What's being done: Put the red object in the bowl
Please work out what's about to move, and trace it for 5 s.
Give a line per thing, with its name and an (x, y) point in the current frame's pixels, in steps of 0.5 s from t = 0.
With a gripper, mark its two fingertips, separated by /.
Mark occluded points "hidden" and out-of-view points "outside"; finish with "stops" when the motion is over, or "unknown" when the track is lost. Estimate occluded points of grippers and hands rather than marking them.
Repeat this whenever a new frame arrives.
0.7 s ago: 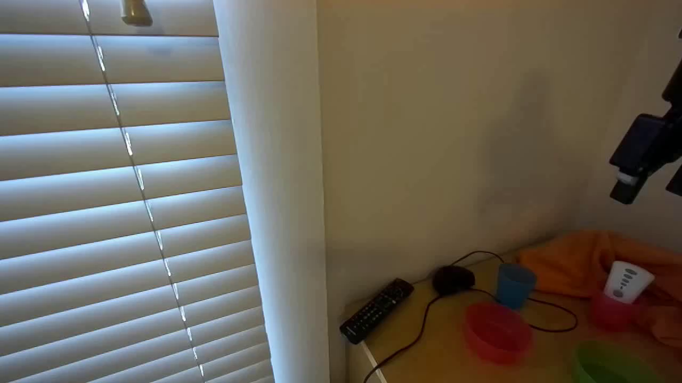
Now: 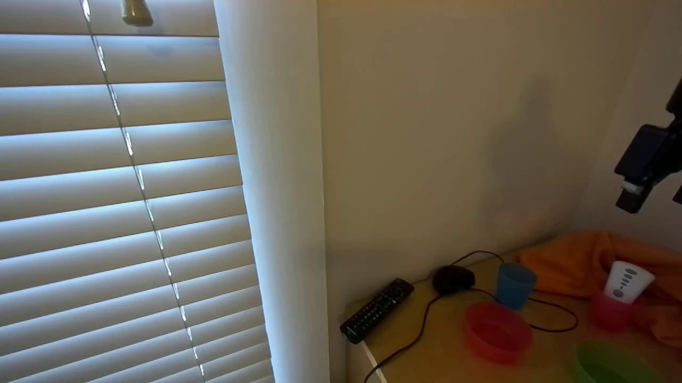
black robot gripper: (628, 209)/(681, 201) outside outside outside outside outside outside outside outside outside (675, 337)/(673, 316)

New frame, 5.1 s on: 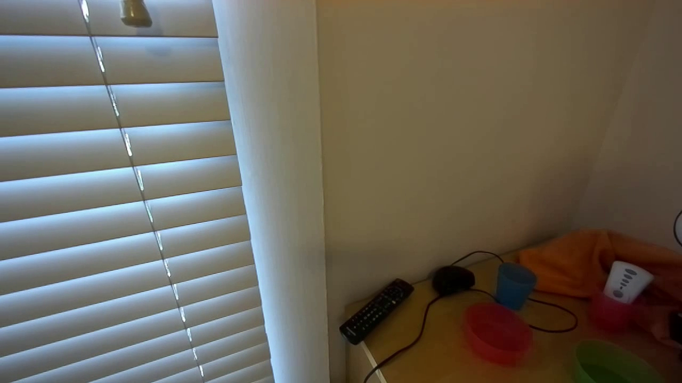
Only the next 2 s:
black robot gripper: (675, 337)/(673, 316) (678, 335)/(669, 317) (679, 321)/(675, 310) (648, 325)/(661, 319) (632, 356)/(661, 354)

